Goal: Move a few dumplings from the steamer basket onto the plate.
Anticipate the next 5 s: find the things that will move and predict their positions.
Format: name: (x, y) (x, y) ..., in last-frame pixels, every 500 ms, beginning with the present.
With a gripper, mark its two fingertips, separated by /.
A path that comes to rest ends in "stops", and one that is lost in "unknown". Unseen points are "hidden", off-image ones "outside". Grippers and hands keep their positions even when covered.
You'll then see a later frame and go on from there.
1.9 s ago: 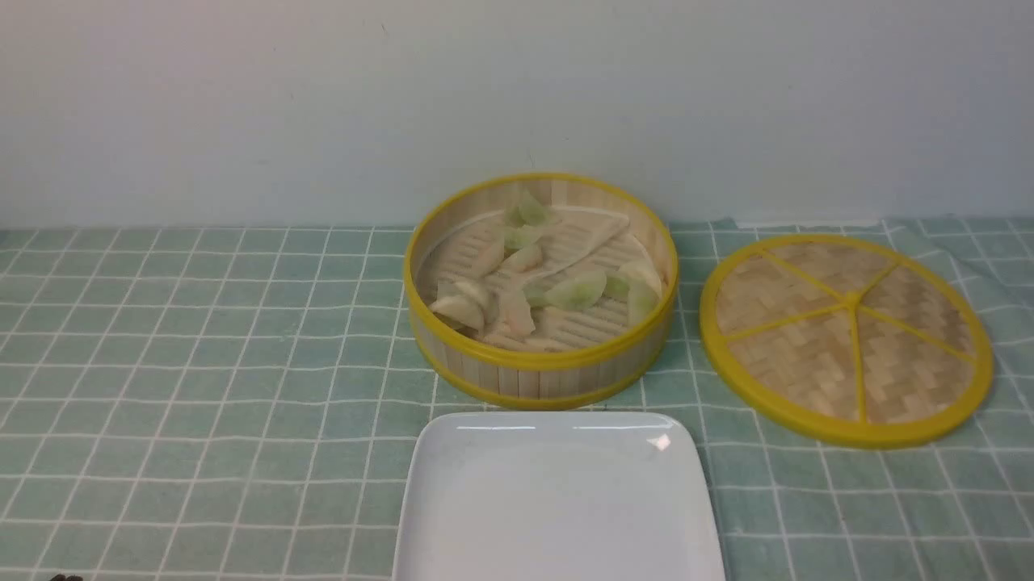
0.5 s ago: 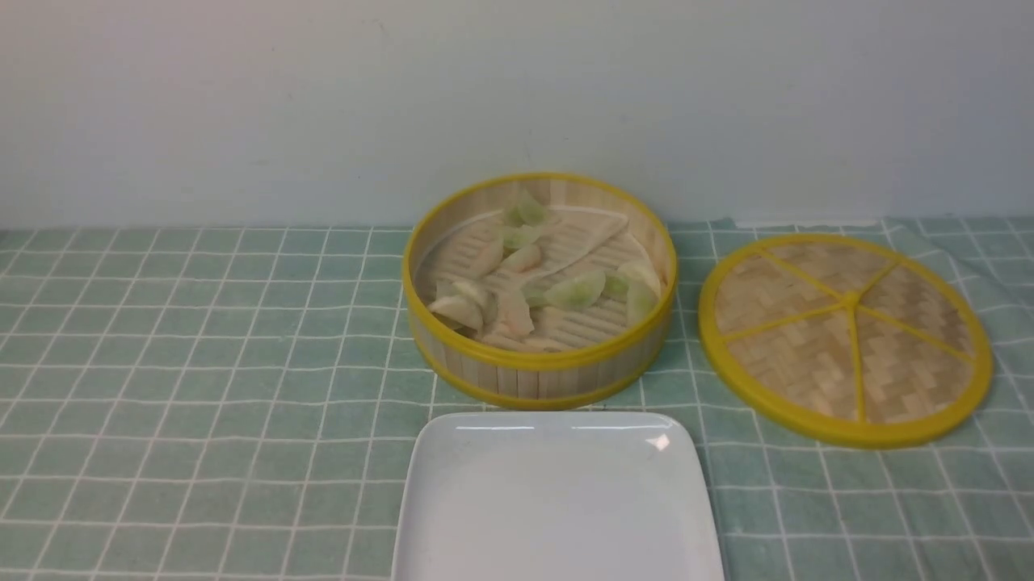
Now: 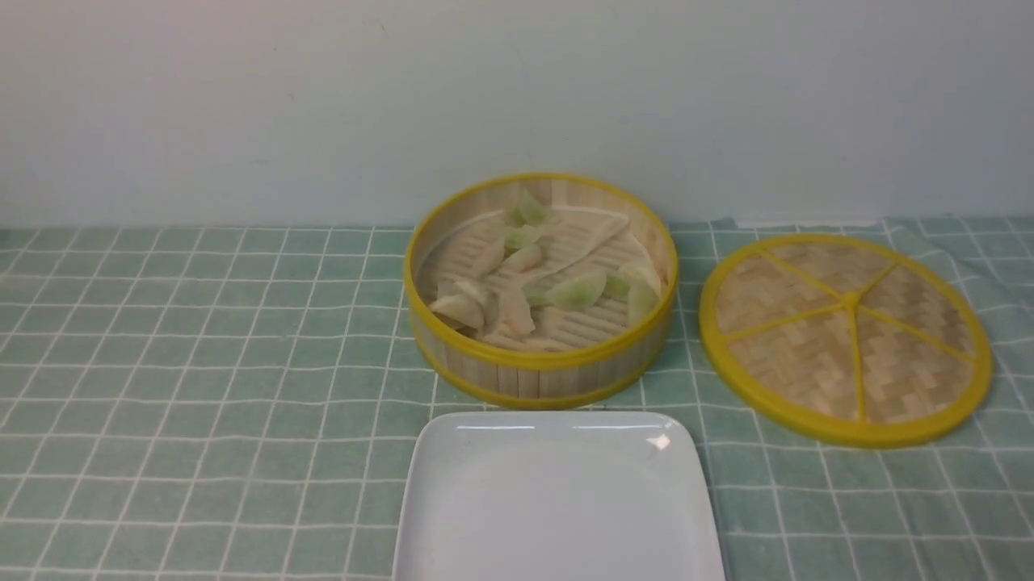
white dumpling: (459, 311) (459, 311) (459, 311) (459, 311) (459, 311) hidden hidden (559, 560) stops
robot's left gripper: outside (283, 321)/(283, 321) (441, 269)/(442, 270) (453, 282)/(480, 307) (450, 299)/(466, 313) (443, 178)/(465, 191) (477, 499)/(496, 520) (541, 504)/(581, 553) (361, 313)/(363, 314) (171, 392)/(172, 392) (156, 418)/(156, 418)
robot's right gripper: outside outside outside outside outside outside (1003, 314)/(1003, 314) (948, 315)/(948, 315) (751, 229)/(751, 229) (573, 248)/(590, 237) (551, 300)/(580, 267)

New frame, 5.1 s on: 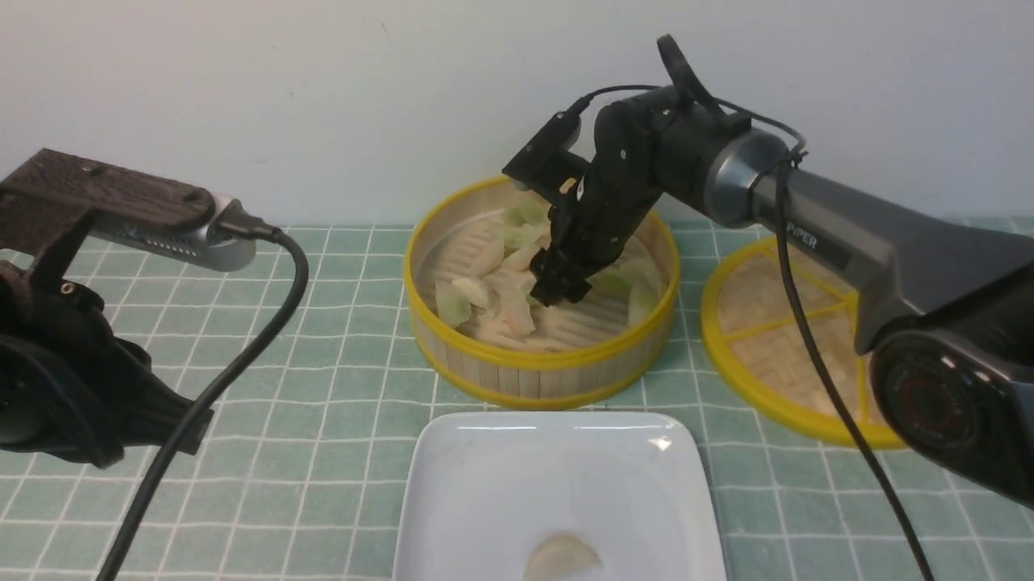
green dumpling: (577, 290) (585, 284) (611, 252) (618, 367) (578, 499) (521, 524) (464, 549) stops
robot's left gripper: (156, 419)/(156, 419) (152, 426)/(153, 426) (153, 424)/(153, 424) (160, 410)/(160, 410) (165, 399)/(166, 400) (174, 389)/(175, 389) (248, 332)/(249, 332) (289, 351)/(290, 351) (102, 357)/(102, 357) (75, 354)/(76, 354) (69, 544)/(70, 544)
robot's right gripper: (552, 297)/(579, 264) (569, 273)/(578, 263) (561, 174)/(574, 165) (633, 447)/(645, 438) (569, 481)/(607, 454) (787, 289)/(788, 289) outside outside stops

